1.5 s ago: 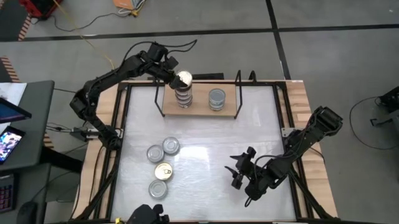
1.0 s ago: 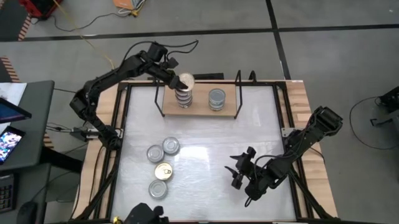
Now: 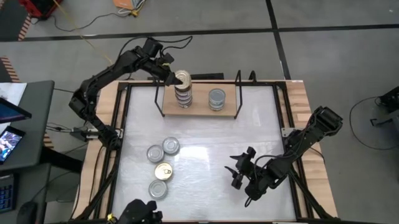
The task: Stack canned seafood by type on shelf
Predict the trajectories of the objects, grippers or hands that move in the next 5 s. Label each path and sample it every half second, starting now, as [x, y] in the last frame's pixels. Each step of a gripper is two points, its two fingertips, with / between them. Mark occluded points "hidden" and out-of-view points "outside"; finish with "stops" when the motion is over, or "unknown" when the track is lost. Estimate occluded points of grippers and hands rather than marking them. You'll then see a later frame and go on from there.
robot's left gripper: [179, 80]/[183, 84] [181, 80]/[184, 86] [180, 80]/[184, 86] [180, 81]/[184, 88] [178, 80]/[182, 87] [177, 76]/[181, 85] [172, 66]/[177, 77] [173, 113]/[172, 128] [167, 138]/[166, 152] [166, 143]/[167, 157] [165, 143]/[168, 157]
robot's right gripper: [225, 166]/[230, 156] [225, 166]/[230, 156] [225, 166]/[230, 156] [225, 166]/[230, 156] [225, 166]/[230, 156] [225, 166]/[230, 156] [225, 166]/[230, 156] [225, 166]/[230, 156] [221, 160]/[226, 150] [214, 156]/[218, 145] [200, 155]/[202, 145]

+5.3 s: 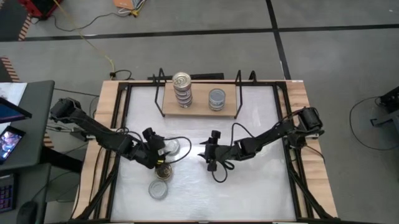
silver can: [171, 146] [173, 146] [188, 149] [192, 150] [192, 150] [192, 153] [192, 157] [191, 160] [192, 160] [192, 160] [195, 160]
robot's left gripper: [165, 138]/[170, 151] [169, 134]/[174, 146] [193, 136]/[195, 149] [189, 137]/[190, 151] [183, 138]/[185, 151] [181, 135]/[184, 148] [180, 136]/[183, 149] [181, 145]/[182, 158] [187, 152]/[189, 165] [188, 152]/[191, 165] [191, 153]/[191, 159]
robot's right gripper: [198, 154]/[199, 143] [200, 153]/[202, 142] [210, 156]/[211, 145] [200, 161]/[200, 154] [195, 158]/[194, 154] [198, 155]/[197, 152] [201, 157]/[201, 157] [205, 157]/[205, 156] [210, 154]/[210, 147] [221, 151]/[223, 142] [225, 151]/[227, 143]

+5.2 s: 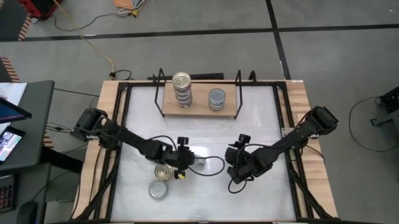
silver can: [197, 160] [206, 128] [215, 106] [217, 98] [221, 96] [220, 96] [219, 96] stops
robot's left gripper: [194, 153]/[193, 159] [202, 121]/[203, 127] [209, 100]/[211, 106] [207, 97]/[209, 103] [217, 91]/[219, 96] [215, 90]/[216, 95] [213, 91]/[213, 97] [212, 91]/[212, 99] [209, 92]/[210, 100] [210, 93]/[211, 101] [204, 122]/[203, 132]
robot's right gripper: [226, 151]/[229, 143] [226, 153]/[229, 145] [226, 155]/[230, 148] [225, 150]/[230, 143] [235, 144]/[240, 137] [239, 140]/[244, 134] [239, 141]/[244, 134] [238, 141]/[244, 135] stops

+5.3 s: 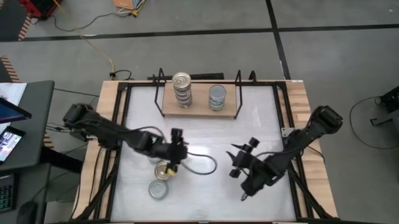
gold-lid can: [164, 172] [164, 172] [164, 172] [166, 169] [168, 165] [168, 164] [168, 164] [169, 164] [172, 164] [178, 162] [179, 159]
robot's left gripper: [190, 143]/[188, 153] [170, 160]/[170, 170] [163, 169]/[162, 179] [159, 168]/[160, 178] [167, 157]/[169, 166] [183, 148]/[184, 157] [169, 151]/[170, 161] [162, 156]/[163, 165] [163, 155]/[164, 165] [166, 161]/[167, 170] [175, 160]/[173, 170]
robot's right gripper: [227, 150]/[232, 143] [195, 166]/[196, 158] [178, 179]/[177, 171] [179, 175]/[177, 167] [192, 166]/[191, 157] [197, 164]/[197, 155] [180, 175]/[178, 168] [174, 175]/[171, 168] [182, 167]/[180, 163] [191, 159]/[191, 155] [207, 156]/[207, 153]

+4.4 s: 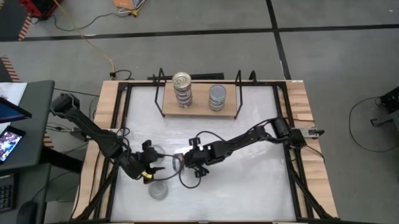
gold-lid can: [178, 162] [179, 160] [180, 157] [179, 154] [178, 153] [176, 153] [176, 140] [177, 121] [180, 91] [181, 80] [181, 77]
robot's left gripper: [164, 158]/[165, 167] [175, 160]/[174, 170] [180, 159]/[175, 167] [183, 157]/[173, 162] [183, 153]/[172, 158] [180, 155]/[173, 159] [180, 149]/[174, 153] [175, 123]/[173, 131] [180, 87]/[182, 96] [179, 73]/[181, 81] [180, 74]/[181, 83]
robot's right gripper: [189, 160]/[188, 156] [204, 157]/[204, 153] [213, 161]/[213, 156] [216, 164]/[218, 156] [216, 164]/[219, 156] [216, 164]/[218, 155] [219, 155]/[222, 147] [221, 149]/[224, 143] [214, 151]/[217, 145] [214, 154]/[217, 148] [215, 160]/[218, 153]

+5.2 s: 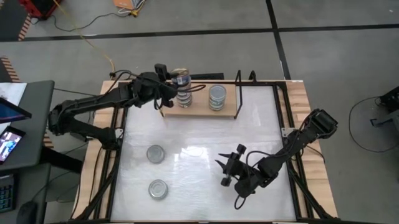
silver can: [155, 154] [155, 154] [155, 154] [155, 154] [155, 154] [155, 154] [155, 154] [159, 153] [169, 150] [191, 148] [204, 147]
robot's left gripper: [179, 74]/[180, 83] [177, 75]/[179, 85] [176, 73]/[178, 85] [175, 72]/[177, 85] [177, 106]/[175, 120] [152, 149]/[150, 161] [141, 145]/[140, 157] [162, 144]/[163, 156] [159, 136]/[162, 147] [182, 138]/[183, 150] [196, 143]/[195, 156]

